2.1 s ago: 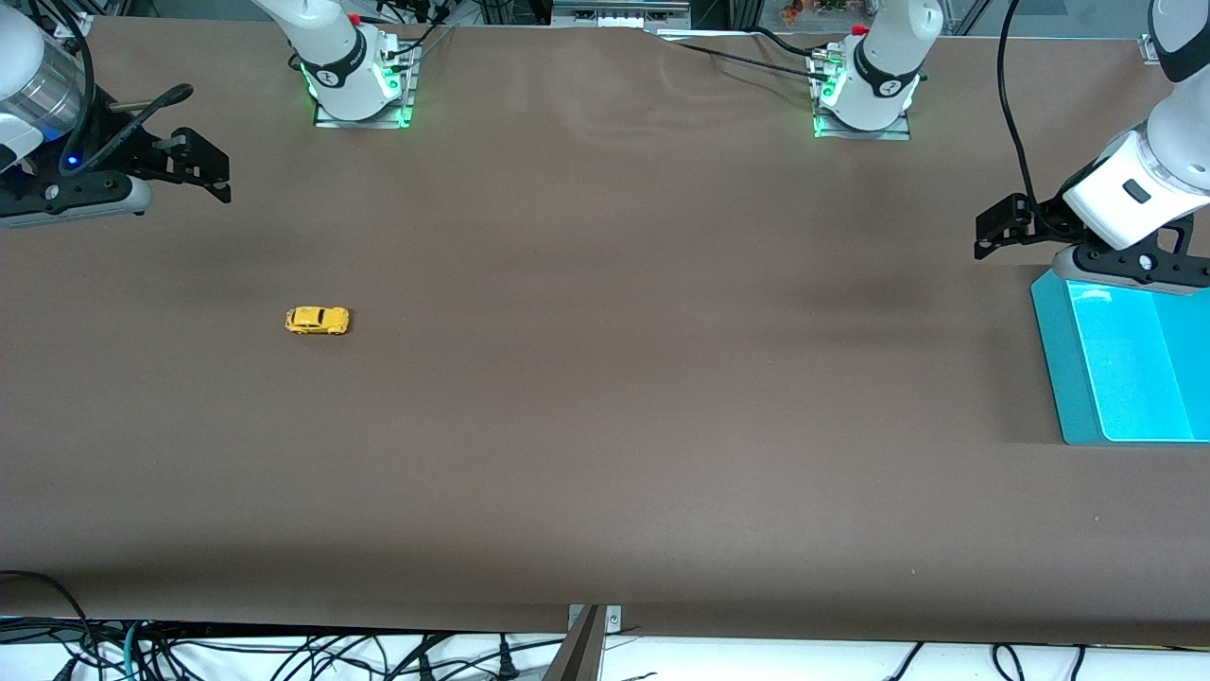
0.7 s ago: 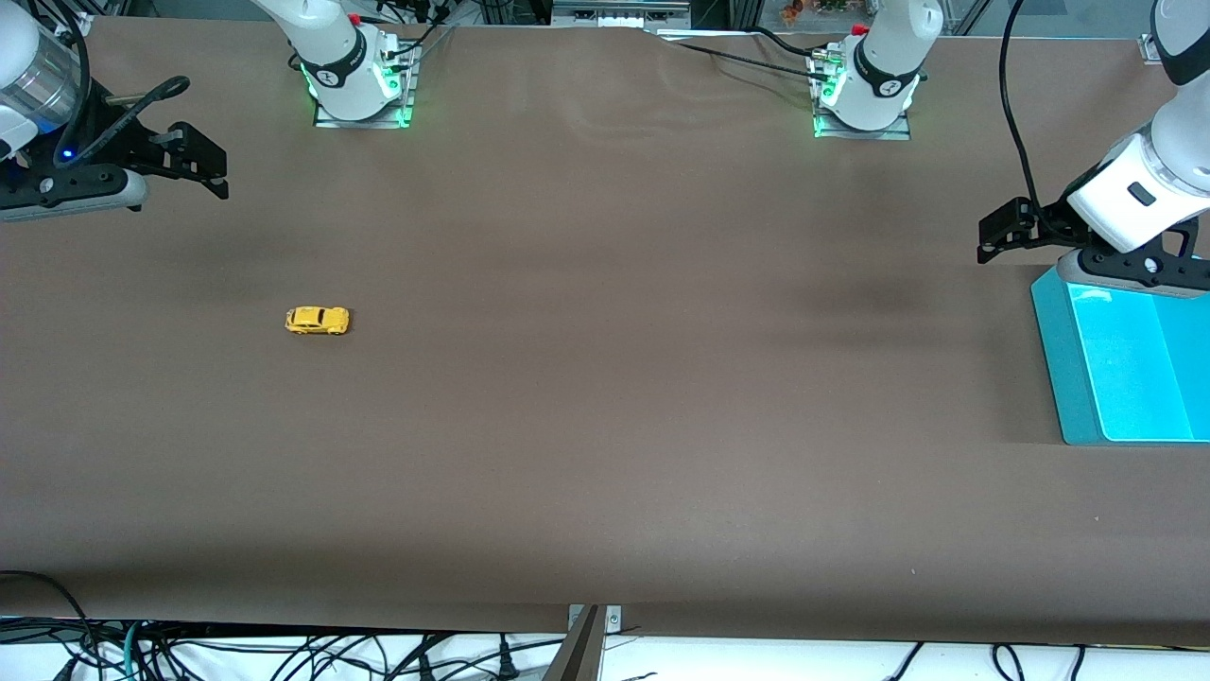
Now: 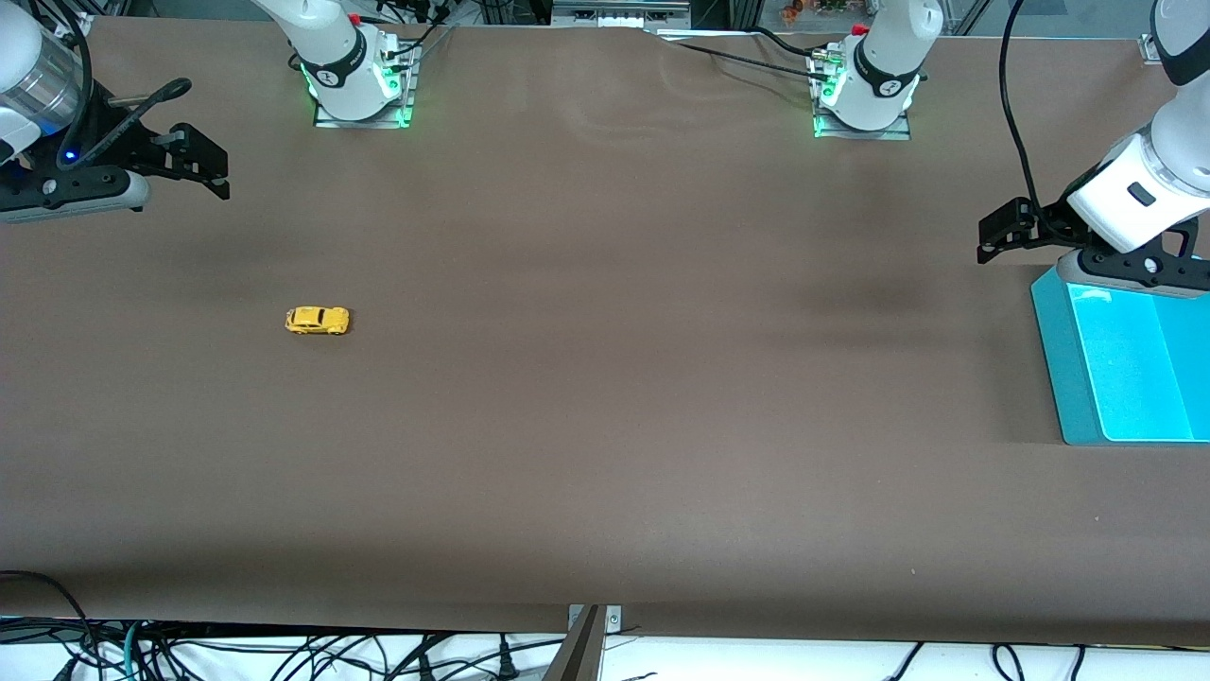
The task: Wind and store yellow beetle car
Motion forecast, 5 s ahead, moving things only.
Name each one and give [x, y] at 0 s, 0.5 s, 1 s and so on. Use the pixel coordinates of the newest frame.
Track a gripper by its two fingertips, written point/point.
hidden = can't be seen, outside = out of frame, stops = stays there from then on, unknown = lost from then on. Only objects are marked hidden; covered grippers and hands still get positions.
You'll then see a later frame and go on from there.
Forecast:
robot's right gripper: [144, 204]/[223, 193] [145, 204]/[224, 193] [146, 204]/[225, 193] [147, 204]/[226, 193] [147, 204]/[226, 193] [170, 225]/[244, 203] [209, 275]/[261, 230] [257, 310]/[289, 259] [295, 327]/[314, 278] [299, 332]/[312, 285] [306, 343]/[317, 298]

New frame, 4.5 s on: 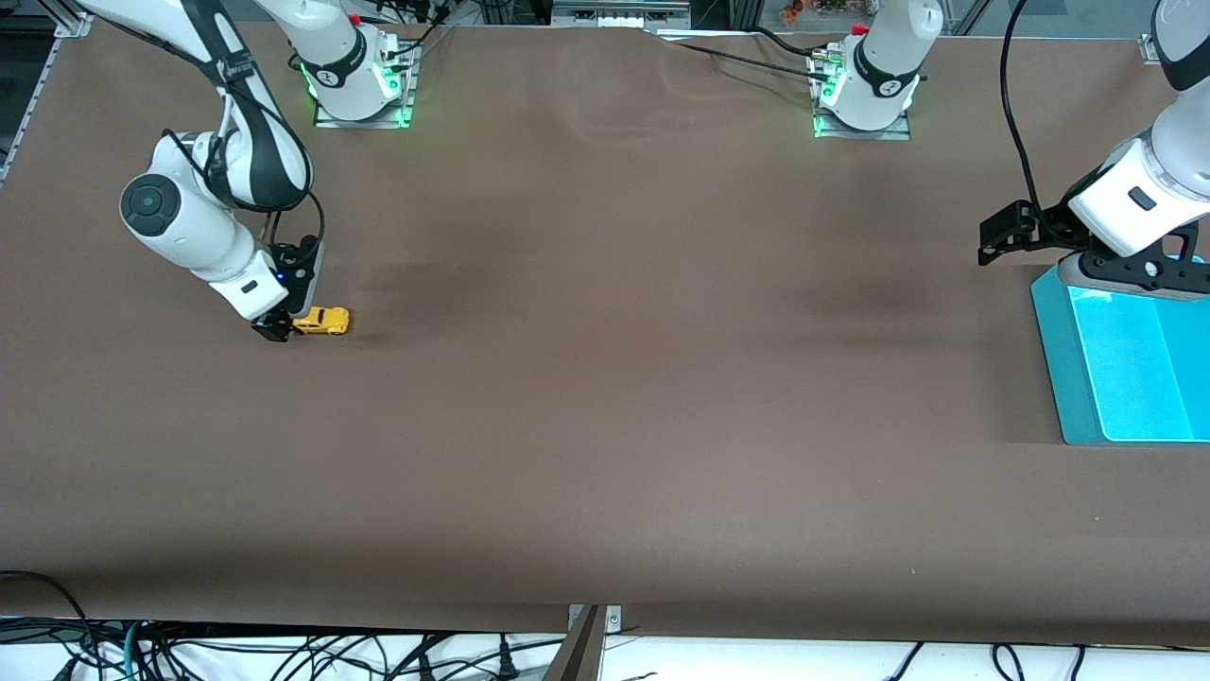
yellow beetle toy car: [318, 320] [318, 320] [318, 320] [317, 322] [312, 322] [306, 322] [291, 320] [265, 315] [249, 312] [274, 310] [298, 309]
robot's right gripper: [298, 333]/[310, 285] [307, 344]/[318, 299] [310, 342]/[320, 303] [314, 334]/[319, 312] [309, 334]/[314, 312] [303, 333]/[307, 312] [288, 332]/[291, 310] [262, 329]/[264, 308] [236, 323]/[238, 302] [232, 317]/[235, 293] [230, 320]/[232, 272]

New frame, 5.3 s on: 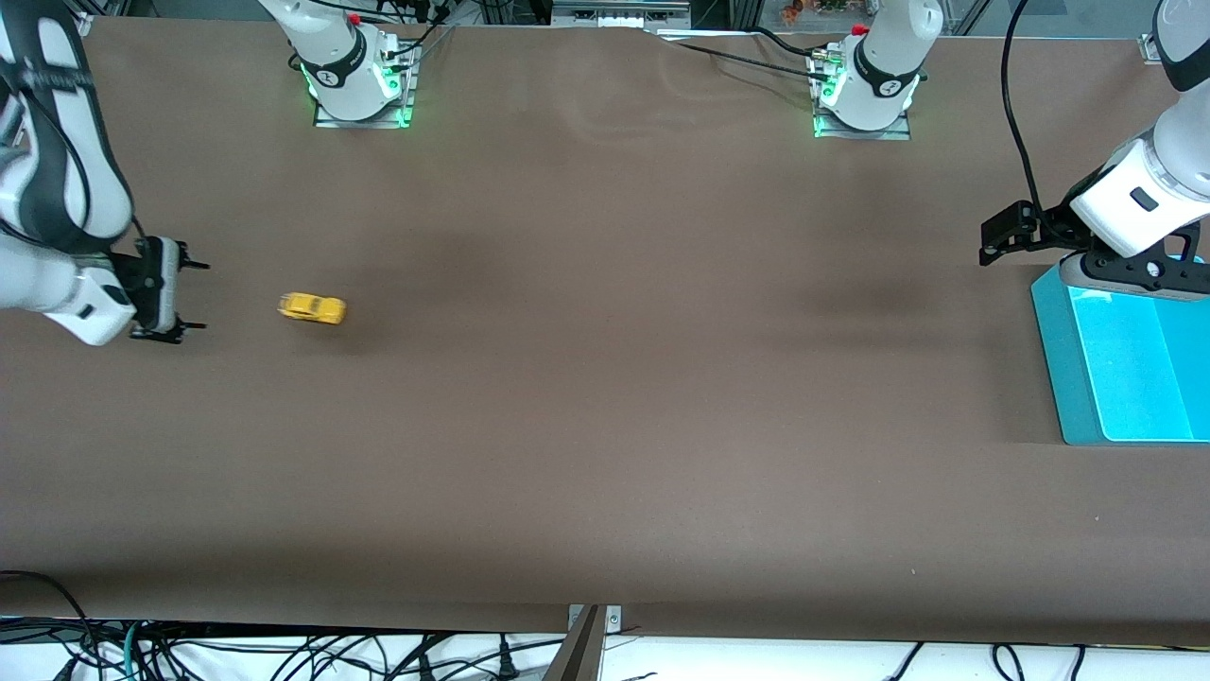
yellow beetle toy car: [312, 308] [473, 332] [634, 356] [786, 379] [805, 382] [819, 384] [819, 384] [819, 384] [819, 384] [856, 383] [914, 382]
robot's left gripper: [985, 257]/[1058, 267] [984, 257]/[1057, 268] [983, 258]/[1056, 270] [980, 264]/[1051, 276] [959, 290]/[1021, 317] [910, 336]/[947, 386] [851, 343]/[864, 395] [831, 353]/[837, 402] [822, 358]/[826, 403] [824, 372]/[825, 396] [912, 367]/[920, 392]
robot's right gripper: [198, 324]/[202, 269] [143, 282]/[186, 227] [158, 214]/[230, 184] [144, 179]/[219, 167] [134, 177]/[209, 168] stops

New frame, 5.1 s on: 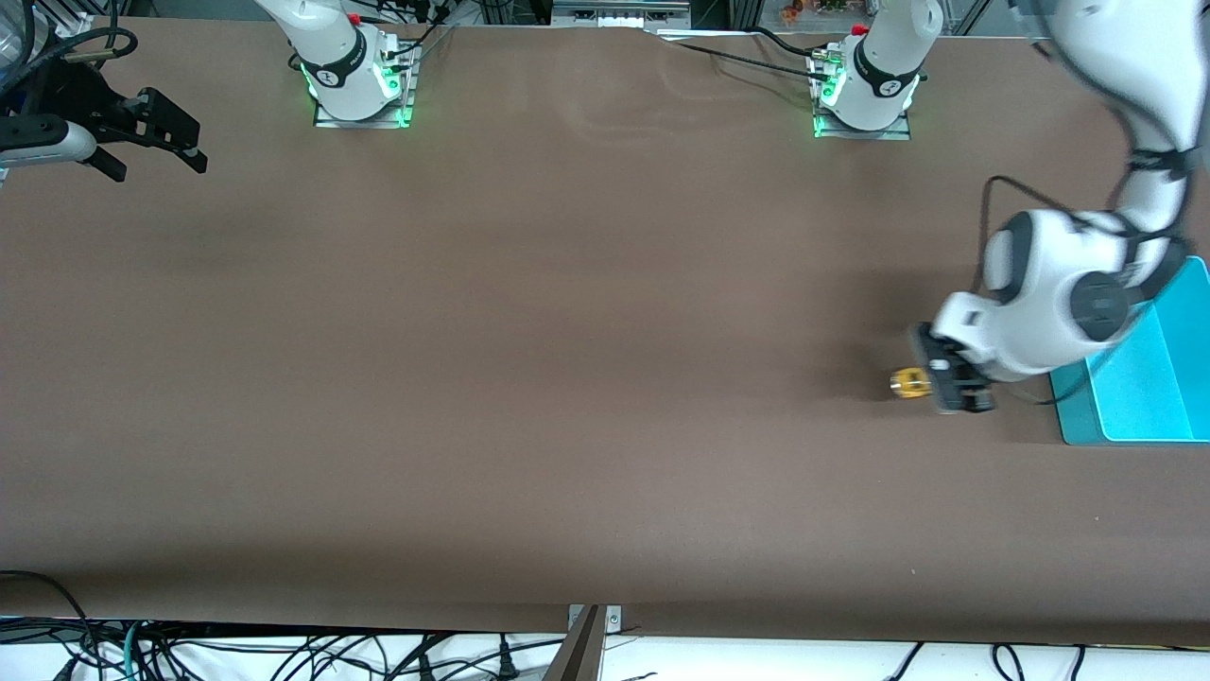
yellow beetle toy car: [921, 382] [992, 369] [1064, 356] [1130, 344] [1124, 347] stops
robot's left gripper: [931, 365]/[941, 390] [1085, 336]/[1104, 359] [1119, 322]/[1134, 344] [1127, 334]/[1138, 356] [1145, 331]/[1169, 378] outside [1144, 316]/[1191, 378] [1018, 247]/[1091, 281] [999, 234]/[1071, 238] [1011, 236]/[1082, 236] [973, 257]/[1042, 261]

